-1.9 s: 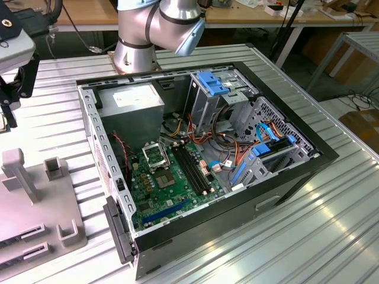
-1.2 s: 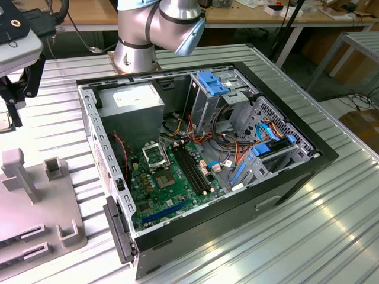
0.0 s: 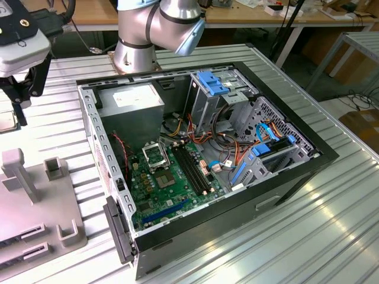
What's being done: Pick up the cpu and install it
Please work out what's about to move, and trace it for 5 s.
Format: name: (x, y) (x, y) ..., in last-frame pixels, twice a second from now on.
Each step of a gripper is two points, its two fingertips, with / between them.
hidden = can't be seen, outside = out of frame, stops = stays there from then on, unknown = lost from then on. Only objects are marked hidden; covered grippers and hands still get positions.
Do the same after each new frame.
square silver CPU chip: (4, 122) (19, 119) (31, 117) (41, 116) (52, 114) (62, 112) (70, 111) (78, 109) (83, 109) (89, 108) (96, 108)
gripper: (20, 121)/outside (36, 118)/(1, 124) (48, 116)/(14, 122) (57, 114)/(25, 120) (67, 113)/(36, 118) (76, 111)/(46, 117) (83, 110)/(53, 115) (89, 109)/(61, 114) (96, 108)/(68, 113) (102, 107)/(75, 112) (110, 106)/(84, 111)

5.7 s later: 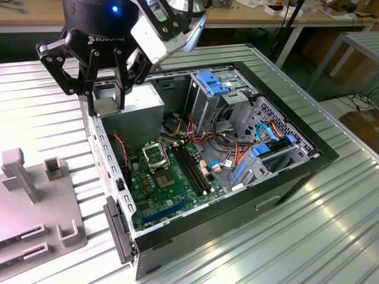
square silver CPU chip: (105, 107) (117, 108) (128, 108) (140, 109) (150, 108) (158, 107) (159, 107) (159, 107) stops
gripper: (117, 106)/(92, 111) (127, 106)/(103, 111) (140, 107)/(117, 112) (148, 108)/(127, 113) (161, 107)/(140, 111) (166, 106)/(146, 111) (166, 106)/(146, 111) (167, 107)/(147, 111) (168, 108)/(148, 112) stops

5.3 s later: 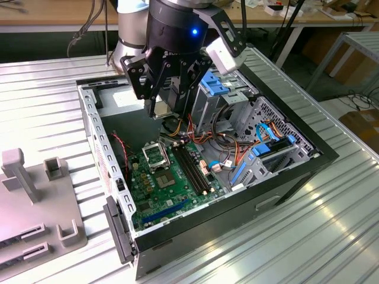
square silver CPU chip: (162, 109) (163, 112) (165, 114) (166, 117) (167, 120) (166, 123) (167, 127) (167, 131) (167, 135) stops
gripper: (169, 109)/(150, 113) (169, 109)/(150, 113) (170, 109)/(150, 113) (173, 112)/(154, 117) (173, 118)/(155, 123) (173, 123)/(154, 127) (173, 127)/(155, 130) (173, 130)/(155, 134) (173, 135)/(156, 139) stops

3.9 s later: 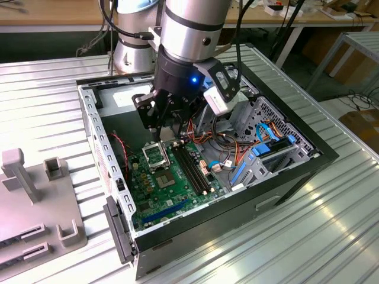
square silver CPU chip: (167, 135) (167, 136) (166, 137) (166, 137) (167, 142) (168, 147) (169, 152) (170, 155) stops
gripper: (173, 134)/(156, 138) (173, 136)/(156, 140) (173, 136)/(156, 140) (173, 136)/(156, 140) (173, 138)/(156, 142) (175, 148)/(158, 152) (175, 151)/(158, 155) (177, 154)/(161, 158) stops

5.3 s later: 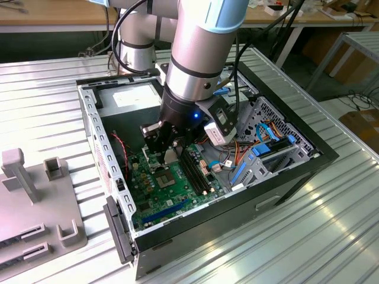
square silver CPU chip: (171, 156) (170, 159) (169, 163) (169, 166) (168, 169) (167, 173) (167, 175) stops
gripper: (177, 155)/(160, 160) (176, 157)/(160, 161) (175, 160)/(160, 164) (174, 164)/(159, 168) (173, 167)/(158, 172) (173, 171)/(158, 176) (172, 174)/(157, 179) stops

